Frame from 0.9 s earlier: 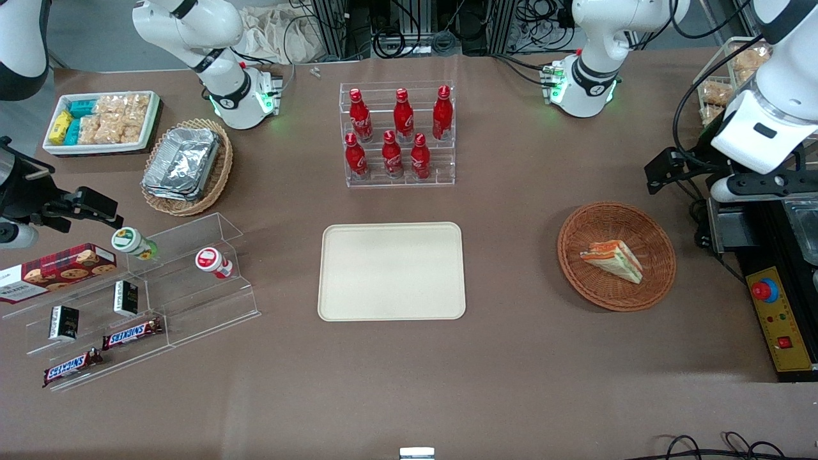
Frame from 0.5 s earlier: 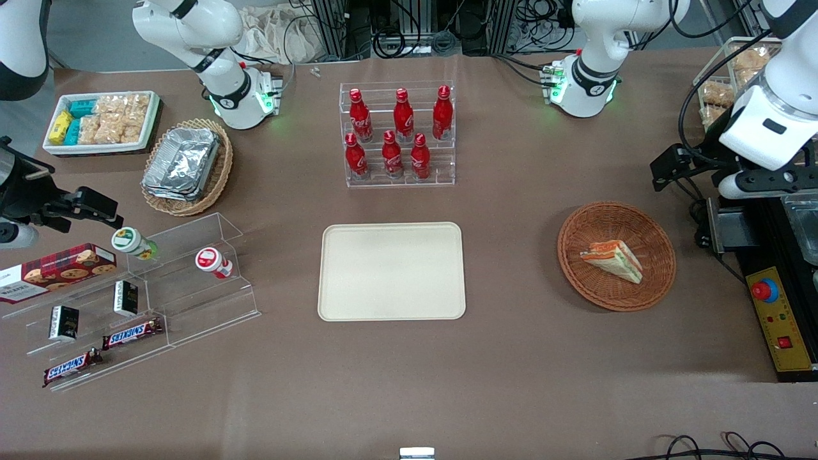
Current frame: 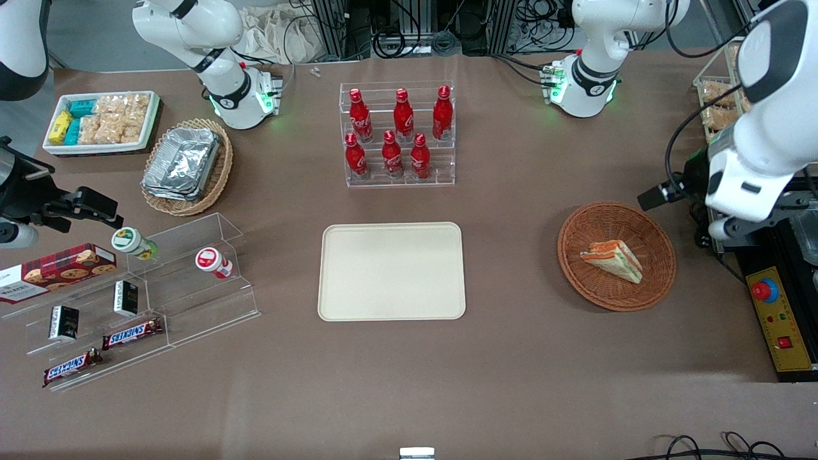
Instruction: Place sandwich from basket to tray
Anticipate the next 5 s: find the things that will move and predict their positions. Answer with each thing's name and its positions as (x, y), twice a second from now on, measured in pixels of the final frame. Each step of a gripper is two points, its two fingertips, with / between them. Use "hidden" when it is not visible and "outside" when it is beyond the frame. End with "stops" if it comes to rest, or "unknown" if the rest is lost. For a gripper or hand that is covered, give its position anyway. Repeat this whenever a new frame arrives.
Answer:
wrapped triangular sandwich: (615, 261) (615, 261) (615, 261) (615, 261) (633, 238) hidden hidden hidden hidden hidden hidden
gripper: (643, 210)/(685, 190) (644, 259)/(668, 228) (619, 271)/(634, 241) (615, 270)/(626, 246) (633, 246)/(639, 237) (561, 217)/(569, 214) (480, 233)/(488, 233) (442, 254)/(449, 255) (434, 261)/(445, 263) (448, 263)/(484, 264) (524, 247)/(571, 247)

